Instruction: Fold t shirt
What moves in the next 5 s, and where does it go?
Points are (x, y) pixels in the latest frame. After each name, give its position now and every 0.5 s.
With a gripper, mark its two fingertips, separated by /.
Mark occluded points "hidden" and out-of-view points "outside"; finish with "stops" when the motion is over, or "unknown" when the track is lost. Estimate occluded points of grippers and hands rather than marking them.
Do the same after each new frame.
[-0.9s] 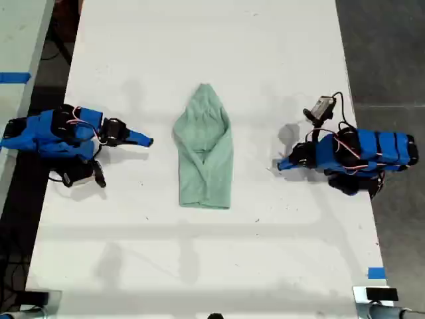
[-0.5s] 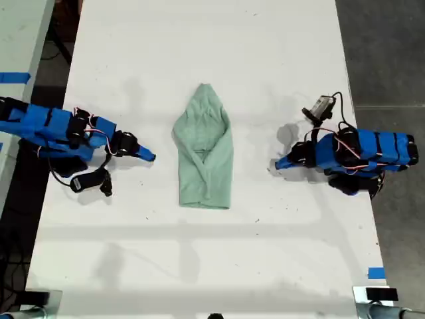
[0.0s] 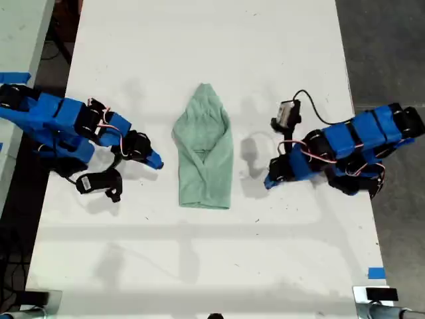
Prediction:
mint green shirt: (204, 151) (204, 151) (204, 151) (205, 143) (207, 136) (212, 140) stops
robot's left gripper: (165, 165)/(165, 165) (182, 193)/(186, 193) (186, 199)/(191, 200) (192, 201)/(192, 201) (188, 122)/(188, 121) (168, 80)/(174, 77) (123, 107)/(123, 107) (142, 154)/(142, 154) (144, 159)/(144, 159) (142, 167)/(142, 167) (140, 173)/(141, 172)
robot's right gripper: (266, 179)/(266, 179) (241, 201)/(256, 200) (232, 191)/(248, 191) (225, 191)/(226, 191) (224, 121)/(225, 121) (278, 76)/(294, 86) (298, 133)/(298, 133) (285, 171)/(285, 171) (285, 172)/(287, 172) (285, 173)/(291, 173) (285, 175)/(291, 174)

